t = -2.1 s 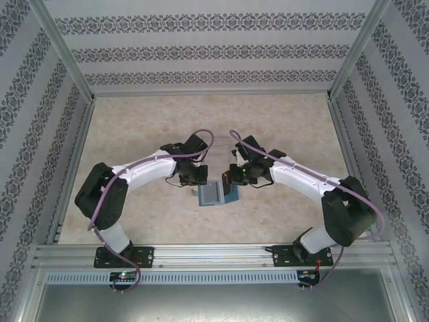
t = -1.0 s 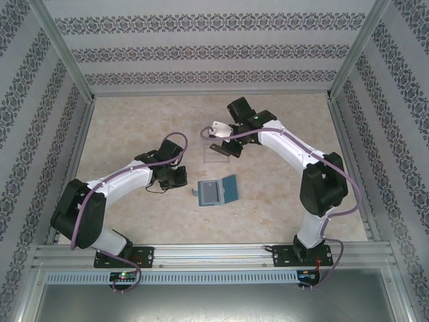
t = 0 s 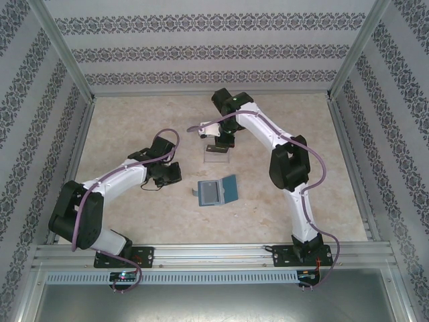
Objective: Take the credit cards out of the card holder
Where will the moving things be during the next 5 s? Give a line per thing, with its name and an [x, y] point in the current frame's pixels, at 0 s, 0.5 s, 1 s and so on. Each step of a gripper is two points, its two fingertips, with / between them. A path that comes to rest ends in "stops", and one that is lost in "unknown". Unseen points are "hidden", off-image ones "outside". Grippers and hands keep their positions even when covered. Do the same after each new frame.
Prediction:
black credit card: [217, 149] [219, 155] stops
robot's right gripper: [216, 147]/[216, 146] [218, 154]/[218, 154] [217, 157]/[217, 154] [216, 153]/[216, 152] [215, 155]/[215, 151] [216, 159]/[215, 155] [215, 157]/[215, 157] [215, 158]/[215, 158] [214, 160]/[214, 157] [215, 154]/[215, 150] [215, 152]/[216, 147]

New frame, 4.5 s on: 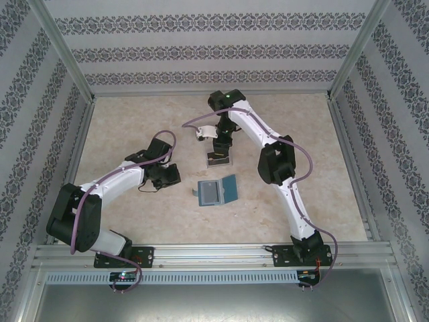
robot's left gripper: [179, 181]/[181, 180] [182, 180]/[184, 179] [194, 179]/[196, 178] [206, 186]/[207, 186] [201, 189]/[201, 188] [196, 194]/[196, 194] stops
robot's right gripper: [215, 154]/[215, 150] [215, 152]/[216, 147] [217, 152]/[220, 149] [217, 171]/[220, 171] [209, 182]/[213, 182] [201, 188]/[207, 189] [202, 191]/[210, 192] [204, 193]/[217, 192] [206, 193]/[218, 192] [212, 193]/[216, 192] [214, 190]/[214, 189]

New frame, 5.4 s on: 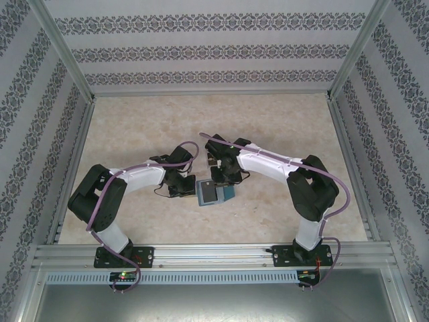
robot's left gripper: [195, 194]/[195, 194] [194, 194]/[195, 194] [194, 193]/[195, 193] [194, 191]/[194, 191] [198, 187]/[198, 187] [205, 184]/[206, 184] [208, 188]/[208, 188] stops
robot's right gripper: [217, 187]/[221, 187] [224, 187]/[229, 187] [228, 190]/[231, 190] [230, 189]/[237, 188] [225, 184]/[232, 183] [214, 188]/[219, 189] [212, 187]/[216, 188] [210, 189]/[214, 190] [212, 189]/[217, 190] stops

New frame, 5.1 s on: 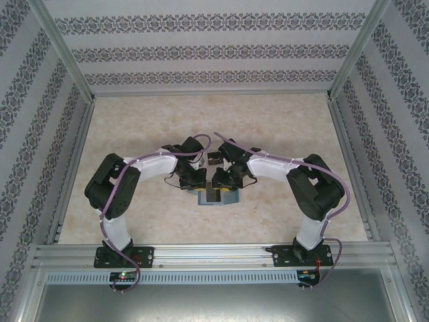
black credit card: [213, 192] [213, 192] [213, 192] [214, 191] [220, 191] [224, 191] [225, 190] [223, 188] [224, 188] [223, 184] [221, 173]
robot's left gripper: [206, 189]/[206, 189] [206, 189]/[206, 189] [206, 189]/[206, 189] [206, 189]/[206, 189] [206, 189]/[206, 189] [206, 189]/[206, 189] [206, 189]/[206, 189] [206, 189]/[206, 189] [206, 188]/[206, 188] [204, 182]/[205, 182] [198, 182]/[201, 182]
robot's right gripper: [213, 189]/[219, 190] [213, 190]/[219, 192] [216, 190]/[217, 191] [216, 189]/[217, 189] [226, 188]/[226, 188] [230, 185]/[230, 185] [223, 185]/[225, 185] [221, 187]/[223, 188] [223, 187]/[223, 187] [223, 182]/[223, 182] [221, 172]/[221, 172]

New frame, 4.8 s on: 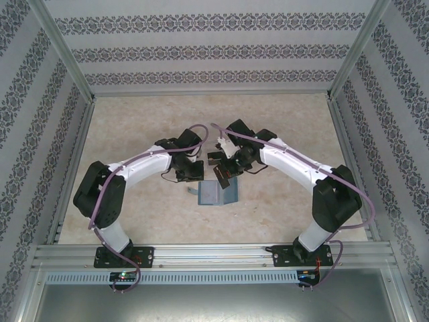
black credit card: [221, 177] [221, 167] [218, 156] [217, 149] [217, 154] [217, 157] stops
robot's left gripper: [202, 180]/[204, 180] [192, 181]/[195, 180] [187, 182]/[190, 181] [185, 181]/[188, 180] [182, 180]/[185, 179] [182, 181]/[185, 180] [183, 182]/[185, 181] [186, 175]/[189, 174] [193, 173]/[195, 172] [201, 177]/[202, 176] [204, 181]/[204, 181]
robot's right gripper: [221, 176]/[221, 176] [221, 168]/[221, 167] [219, 155]/[219, 154] [217, 148]/[217, 147] [216, 154]/[216, 154] [215, 159]/[215, 159] [216, 160]/[216, 158] [219, 157]/[220, 154] [218, 160]/[220, 156] [218, 163]/[222, 161] [211, 172]/[213, 173]

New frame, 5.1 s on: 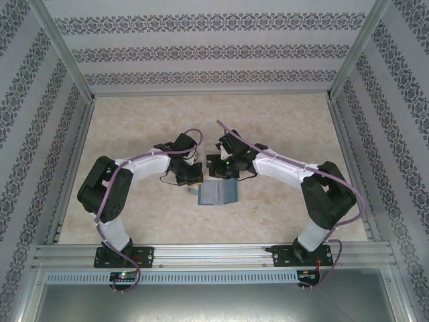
robot's left gripper: [204, 182]/[204, 182] [200, 190]/[200, 190] stops
robot's right gripper: [208, 176]/[211, 176] [205, 184]/[208, 185] [203, 193]/[208, 194] [204, 195]/[212, 196] [206, 195]/[217, 195] [208, 195]/[218, 196] [208, 196]/[218, 196] [210, 194]/[220, 194] [211, 196]/[221, 195] [214, 195]/[220, 195] [218, 193]/[220, 193]

